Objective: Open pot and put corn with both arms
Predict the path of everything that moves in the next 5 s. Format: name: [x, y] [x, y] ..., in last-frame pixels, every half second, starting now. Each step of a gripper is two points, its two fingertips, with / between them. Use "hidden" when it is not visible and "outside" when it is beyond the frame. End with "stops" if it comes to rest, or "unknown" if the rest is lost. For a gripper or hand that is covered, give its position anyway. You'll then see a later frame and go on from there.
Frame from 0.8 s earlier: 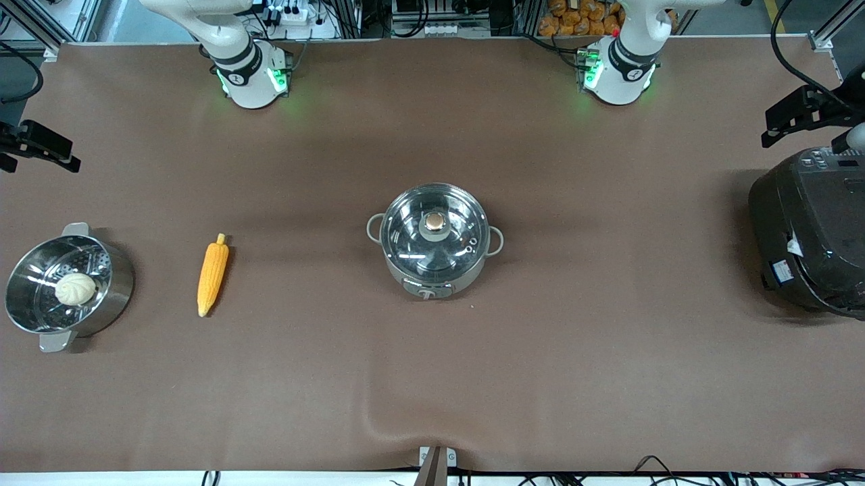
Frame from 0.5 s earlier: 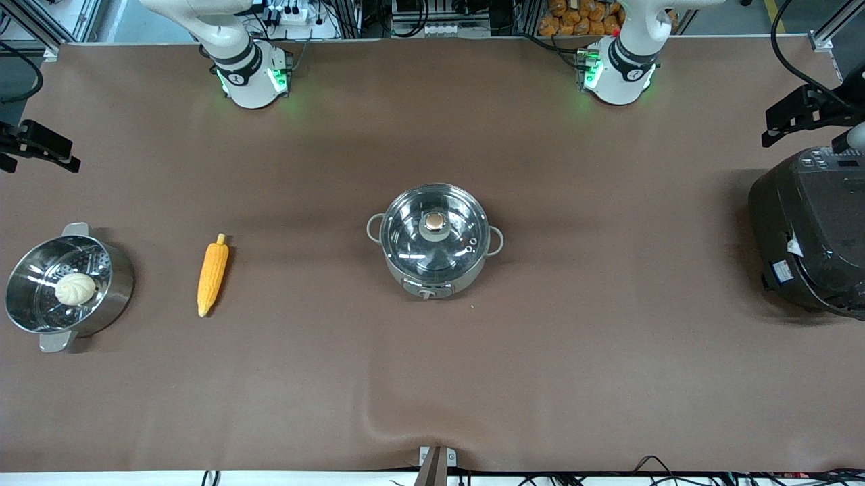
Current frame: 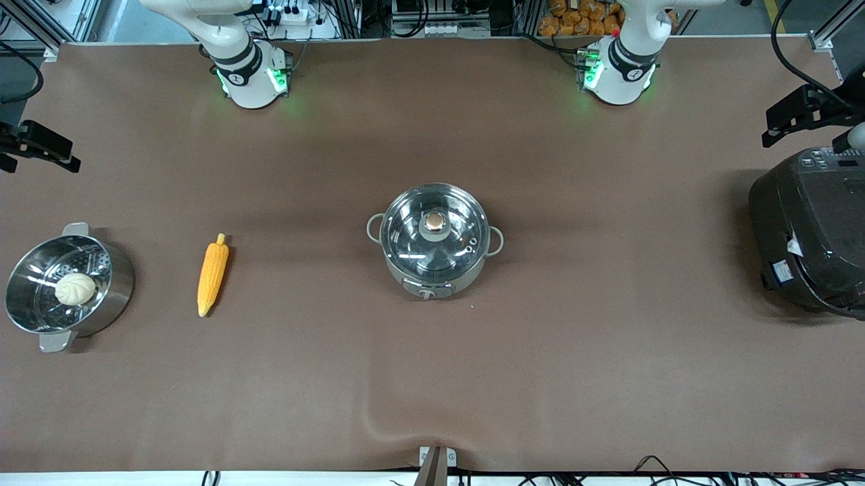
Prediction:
yellow corn cob: [212, 275] [212, 275] [212, 275] [212, 275] [213, 276] [215, 278] [213, 281] [224, 282] [280, 268] [364, 237] [420, 223]
glass pot lid with knob: [434, 231] [434, 231] [434, 231] [434, 231] [434, 231] [434, 231] [434, 231] [434, 231] [454, 231] [540, 254] [610, 280]
robot's left gripper: [766, 143]/[832, 148] [760, 144]/[825, 150] [721, 160]/[782, 169] [595, 207]/[648, 214] [466, 218]/[511, 218] [417, 218]/[459, 219] [413, 225]/[453, 227] [421, 224]/[443, 223] [428, 214]/[450, 213] [539, 252]/[562, 244] [632, 291]/[652, 281]
robot's right gripper: [18, 168]/[77, 168] [46, 196]/[100, 196] [104, 240]/[151, 239] [160, 254]/[199, 254] [198, 258]/[232, 258] [210, 267]/[227, 267] [201, 263]/[217, 263] [221, 269]/[235, 267] [274, 260]/[290, 259] [356, 221]/[372, 221] [426, 205]/[440, 206]

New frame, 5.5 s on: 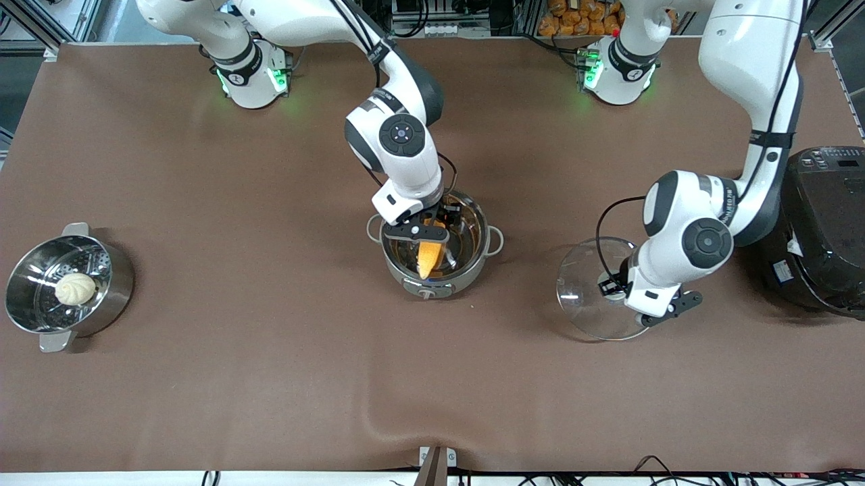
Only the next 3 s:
glass pot lid with knob: [607, 289] [597, 289] [588, 289] stops
robot's left gripper: [605, 290]/[624, 281] [590, 290]/[608, 282] [582, 290]/[606, 280] [615, 275]/[655, 261] [681, 193]/[733, 188] [734, 149]/[795, 151] [722, 157]/[783, 161]
robot's right gripper: [419, 225]/[446, 227] [349, 241]/[390, 248] [186, 252]/[233, 256] [77, 199]/[131, 196] [50, 173]/[106, 171] stops

